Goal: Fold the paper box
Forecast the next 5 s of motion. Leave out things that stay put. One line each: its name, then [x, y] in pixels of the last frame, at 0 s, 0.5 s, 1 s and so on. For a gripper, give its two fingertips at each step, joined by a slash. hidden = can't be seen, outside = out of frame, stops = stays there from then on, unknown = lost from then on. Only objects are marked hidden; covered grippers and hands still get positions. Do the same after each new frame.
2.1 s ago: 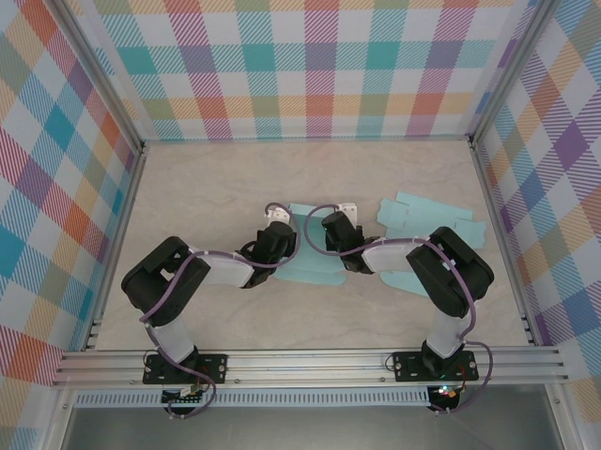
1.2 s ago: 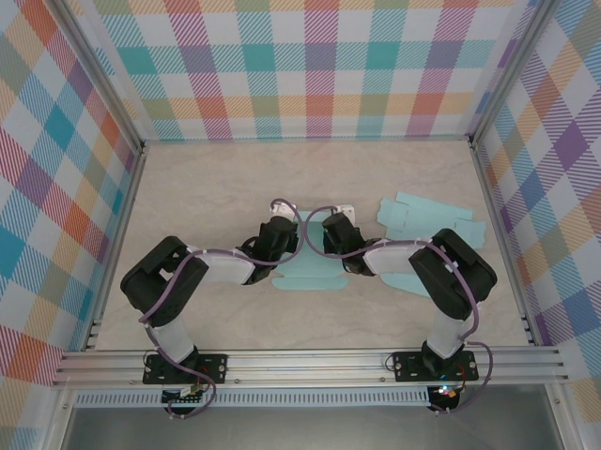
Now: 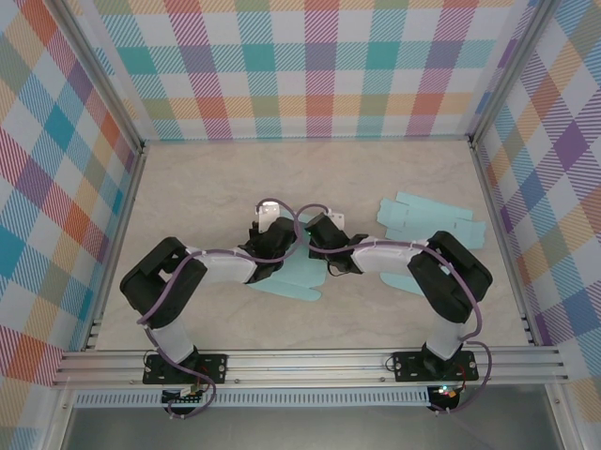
light blue paper box: [294, 253] [291, 257] [292, 264] [302, 271] [316, 275] [323, 270] [323, 265] [322, 260] [320, 259] [317, 259] [313, 258]
robot's left gripper: [262, 221]/[274, 220] [255, 228]/[275, 228] [244, 224]/[277, 223] [223, 228]/[258, 222] [219, 230]/[251, 220] [216, 232]/[248, 221] [216, 233]/[248, 222] [215, 234]/[247, 223] stops
robot's right gripper: [319, 243]/[321, 243] [317, 244]/[319, 244] [318, 246]/[320, 246] [329, 255]/[331, 255] [338, 262]/[340, 261] [346, 258]/[348, 257] [352, 257]/[354, 255] [348, 256]/[353, 250] [344, 250]/[345, 248] [335, 245]/[337, 242] [319, 243]/[331, 228]

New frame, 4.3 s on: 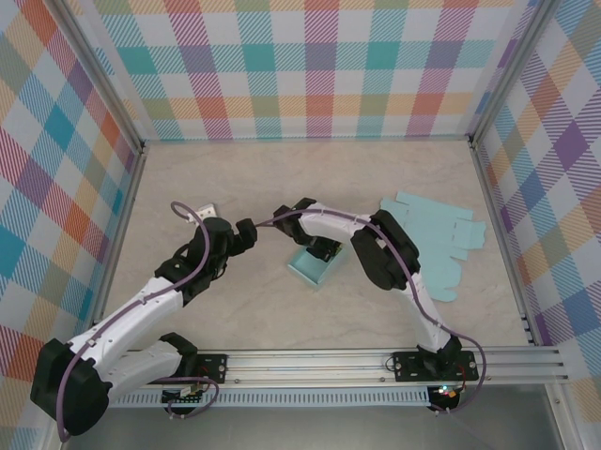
light blue paper box: [318, 260] [315, 258] [311, 257] [308, 256] [309, 256] [312, 258] [319, 259] [333, 249] [338, 244] stops
robot's left gripper: [214, 236]/[245, 224] [211, 235]/[242, 222] [215, 238]/[245, 227] [224, 244]/[253, 237] [236, 242]/[266, 240] [244, 247]/[273, 247] [254, 259]/[282, 257] [270, 261]/[298, 258] [253, 226]/[282, 227] [297, 197]/[315, 213] [316, 201]/[324, 219]
robot's right gripper: [338, 247]/[339, 245] [323, 243]/[333, 229] [308, 234]/[324, 217] [307, 202]/[340, 183] [372, 234]/[409, 233] [362, 252]/[390, 258] [338, 235]/[354, 240] [332, 212]/[348, 215] [381, 216]/[402, 220] [379, 236]/[399, 240] [367, 244]/[383, 247]

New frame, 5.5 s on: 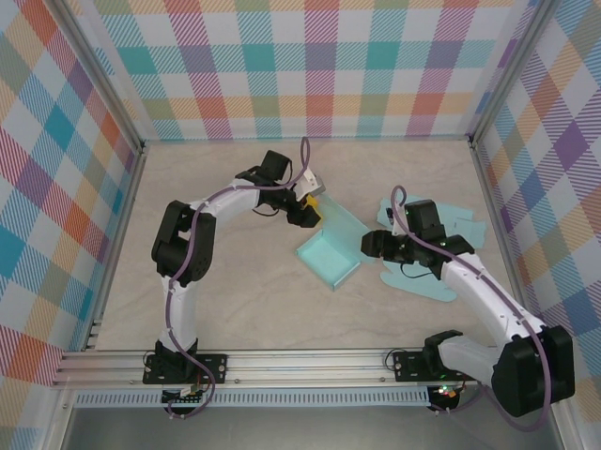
light blue paper box: [337, 244] [339, 246] [327, 233] [314, 223] [307, 217] [308, 216] [309, 216] [309, 216] [310, 217] [310, 217] [315, 215]
robot's left gripper: [319, 209]/[323, 220] [324, 210]/[325, 214] [318, 215]/[318, 215] [288, 203]/[288, 203] [273, 210]/[273, 210] [275, 210]/[275, 210] [277, 211]/[277, 211] [277, 212]/[277, 212] [277, 211]/[277, 211] [279, 209]/[279, 209] [286, 208]/[286, 208]
robot's right gripper: [362, 245]/[377, 248] [363, 248]/[372, 250] [361, 239]/[366, 239] [341, 217]/[352, 214] [334, 212]/[353, 206] [341, 210]/[371, 200] [344, 211]/[374, 201] [339, 208]/[362, 199] [334, 203]/[351, 195] [331, 198]/[340, 193] [337, 203]/[343, 202]

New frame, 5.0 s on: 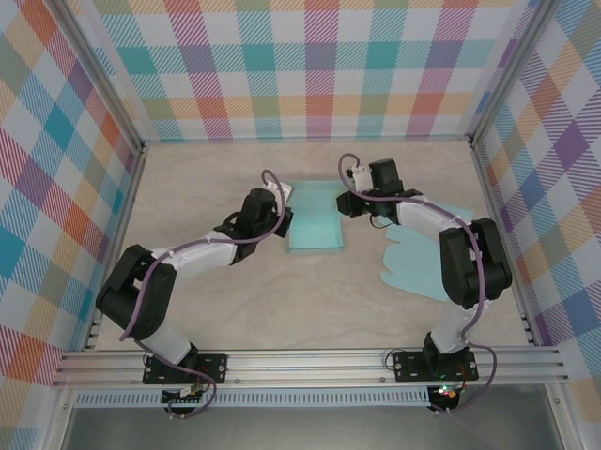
light blue paper box: [315, 215] [315, 213] [316, 208] [316, 207] [317, 207] [316, 206] [313, 205] [313, 203] [315, 198] [312, 200] [311, 208]
robot's left gripper: [286, 207]/[286, 208] [285, 207]/[285, 207] [285, 206]/[285, 206] [285, 206]/[286, 206] [287, 205]/[287, 205] [289, 203]/[289, 203] [285, 200]/[285, 200] [287, 200]/[287, 200] [292, 195]/[292, 195] [290, 201]/[290, 201] [287, 205]/[287, 205]
robot's right gripper: [337, 203]/[343, 202] [340, 207]/[349, 206] [339, 202]/[356, 199] [338, 189]/[354, 183] [335, 186]/[345, 181] [339, 190]/[344, 189] [333, 191]/[333, 191] [334, 193]/[335, 193] [336, 183]/[336, 183] [333, 193]/[334, 193] [332, 203]/[333, 203]

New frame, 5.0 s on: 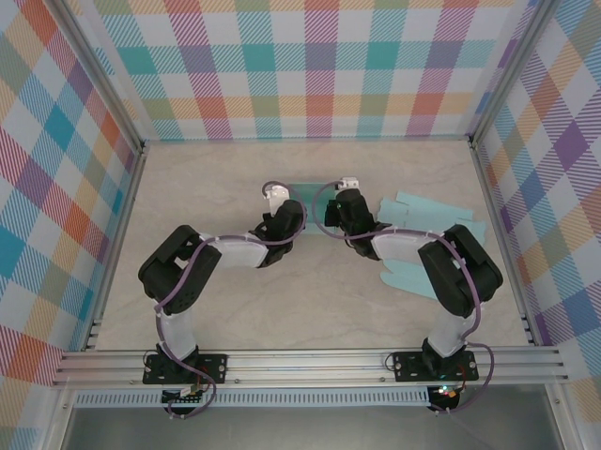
light blue paper box: [311, 208] [306, 217] [304, 218] [301, 221] [303, 223] [303, 223] [303, 224] [303, 225] [301, 228] [297, 231] [296, 232]
robot's left gripper: [287, 205]/[287, 205] [283, 214]/[283, 214] [266, 228]/[286, 222] [246, 246]/[277, 235] [211, 251]/[244, 239] [231, 216]/[267, 211] [252, 198]/[283, 194] [262, 213]/[286, 210] [265, 223]/[283, 219] [261, 226]/[279, 223] [258, 229]/[274, 226]
robot's right gripper: [333, 202]/[333, 202] [328, 216]/[329, 216] [328, 224]/[329, 224] [326, 224]/[329, 224] [317, 232]/[332, 230] [315, 234]/[347, 229] [317, 203]/[349, 203] [316, 219]/[346, 221] [318, 232]/[345, 234] [317, 226]/[341, 232] [316, 232]/[332, 237]

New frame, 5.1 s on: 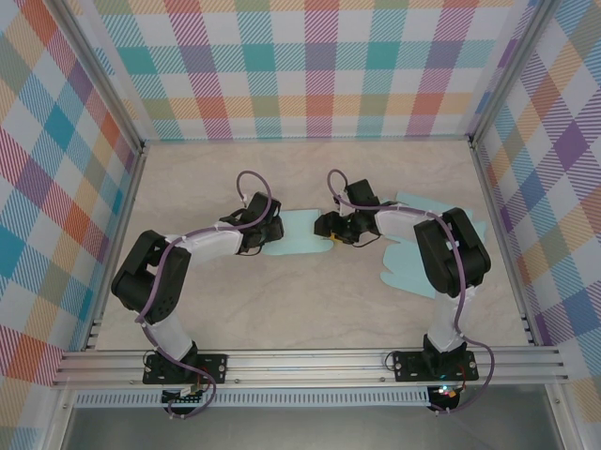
light blue paper box: [296, 233] [294, 233] [293, 233] [293, 233] [294, 233] [295, 231] [298, 234] [308, 248] [311, 253] stops
robot's left gripper: [259, 229]/[274, 226] [261, 229]/[273, 226] [228, 219]/[256, 210] [176, 239]/[209, 221] [175, 242]/[207, 225] [173, 244]/[206, 226] [187, 236]/[220, 223] [215, 224]/[246, 217] [239, 225]/[263, 224] [257, 210]/[274, 224] [266, 210]/[276, 226]
robot's right gripper: [316, 232]/[330, 237] [320, 235]/[336, 238] [303, 259]/[321, 240] [295, 266]/[307, 241] [284, 251]/[290, 234] [286, 239]/[287, 237] [284, 233]/[284, 232] [304, 241]/[304, 240] [303, 241]/[305, 236] [301, 237]/[308, 224] [333, 228]/[349, 219]

